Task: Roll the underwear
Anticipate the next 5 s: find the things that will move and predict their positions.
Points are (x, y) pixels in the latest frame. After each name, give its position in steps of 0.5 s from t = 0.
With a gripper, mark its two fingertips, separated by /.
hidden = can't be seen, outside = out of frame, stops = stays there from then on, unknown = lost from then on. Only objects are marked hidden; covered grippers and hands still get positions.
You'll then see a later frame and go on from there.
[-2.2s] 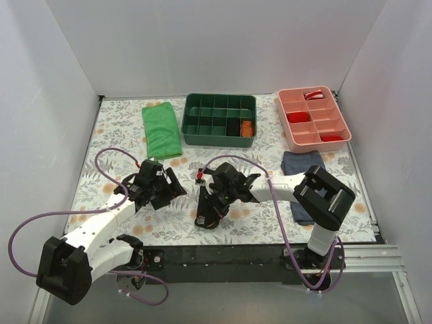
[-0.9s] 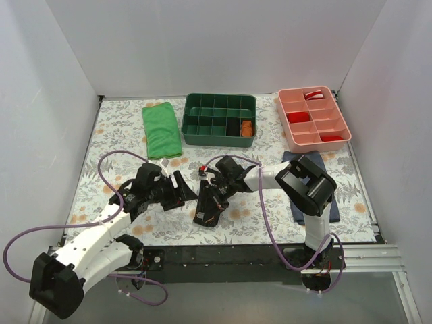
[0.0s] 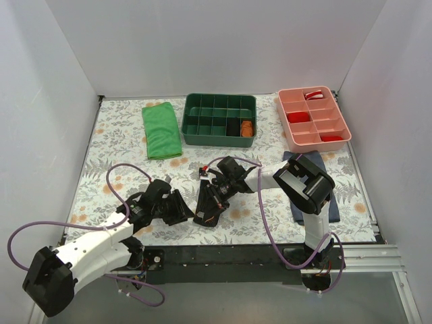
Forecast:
robot's left gripper: (189, 218)/(194, 215) (191, 217)/(197, 213) (193, 215)/(197, 213) (192, 219)/(198, 216) (193, 217)/(199, 215) (195, 215)/(200, 213) (198, 214)/(200, 213) (201, 212)/(201, 212) stops
robot's right gripper: (205, 220)/(205, 220) (205, 220)/(205, 220) (206, 219)/(206, 219) (206, 219)/(206, 219) (206, 219)/(206, 219) (206, 219)/(206, 219) (206, 218)/(207, 218) (207, 214)/(209, 214) (214, 202)/(217, 199) (215, 221)/(218, 216) (214, 223)/(217, 217)

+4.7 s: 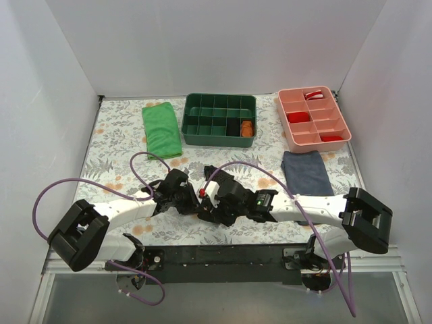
robot's right gripper: (215, 221)/(218, 216) (214, 221)/(217, 216) (209, 221)/(212, 215) (210, 222)/(213, 217) (211, 219)/(213, 214) (211, 221)/(213, 216) (210, 224)/(212, 216) (209, 222)/(212, 215) (208, 223)/(212, 217) (205, 222)/(208, 217) (202, 223)/(205, 219)

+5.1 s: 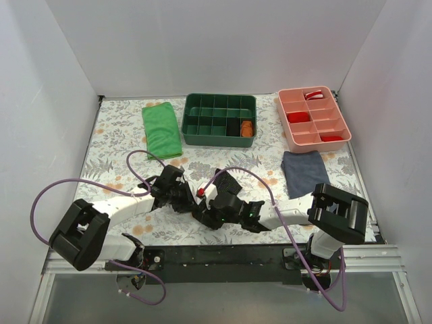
black striped underwear: (217, 196) (213, 203) (211, 206) (214, 205) (217, 199) (218, 195) stops
robot's left gripper: (197, 209)/(198, 209) (189, 203)/(202, 198) (188, 198)/(199, 194) (188, 201)/(198, 198) (193, 201)/(200, 200) (198, 205)/(206, 204) (199, 208)/(209, 207) (200, 204)/(210, 203) (204, 202)/(212, 201) (206, 202)/(211, 201) (213, 200)/(214, 200)
robot's right gripper: (203, 223)/(205, 220) (205, 231)/(206, 229) (209, 229)/(210, 228) (214, 225)/(214, 224) (214, 213)/(214, 214) (217, 208)/(217, 208) (218, 202)/(218, 203) stops

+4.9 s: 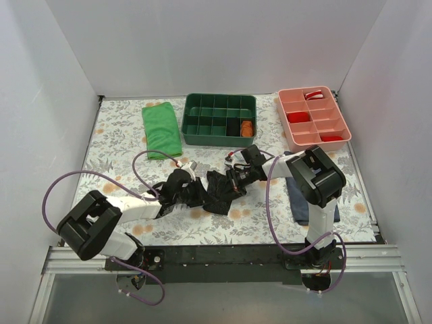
robot's right gripper: (219, 202)/(219, 202) (219, 192)/(221, 191) (220, 204)/(223, 201) (223, 210)/(227, 204) (224, 211)/(227, 205) (224, 210)/(227, 204) (223, 211)/(226, 205) (222, 211)/(226, 205) (220, 209)/(222, 206) (213, 212)/(215, 210) (216, 218)/(216, 216)

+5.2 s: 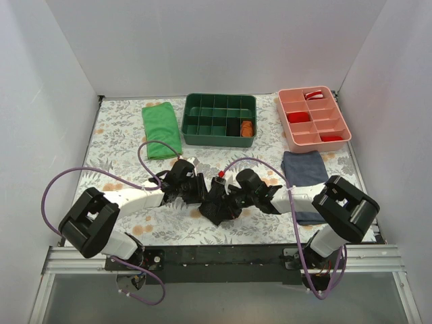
robot's left gripper: (205, 200)/(210, 199) (198, 191)/(207, 189) (196, 197)/(206, 195) (197, 202)/(206, 200) (200, 206)/(208, 205) (206, 208)/(207, 208) (209, 207)/(209, 207) stops
robot's right gripper: (216, 219)/(217, 218) (220, 223)/(220, 223) (218, 216)/(219, 216) (220, 215)/(221, 215) (220, 214)/(220, 214) (220, 213)/(220, 213) (220, 213)/(221, 213) (221, 196)/(224, 193) (219, 214)/(226, 206) (215, 218)/(225, 204) (216, 220)/(226, 206)

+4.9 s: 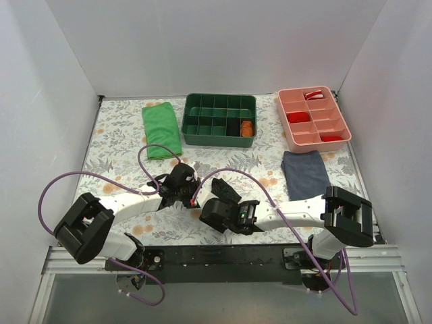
black striped underwear: (221, 198) (221, 198) (221, 198) (220, 200) (219, 202) (216, 204) (213, 206) stops
robot's left gripper: (209, 205)/(209, 205) (209, 205)/(209, 205) (210, 205)/(210, 205) (210, 204)/(210, 204) (205, 201)/(212, 199) (196, 196)/(210, 193) (188, 199)/(202, 195) (189, 204)/(200, 201) (192, 208)/(200, 206) (198, 207)/(201, 206) (202, 207)/(202, 207)
robot's right gripper: (216, 220)/(226, 206) (216, 221)/(224, 207) (217, 219)/(224, 207) (220, 212)/(223, 207) (218, 215)/(221, 210) (213, 219)/(216, 215) (211, 220)/(213, 218) (210, 217)/(212, 216) stops

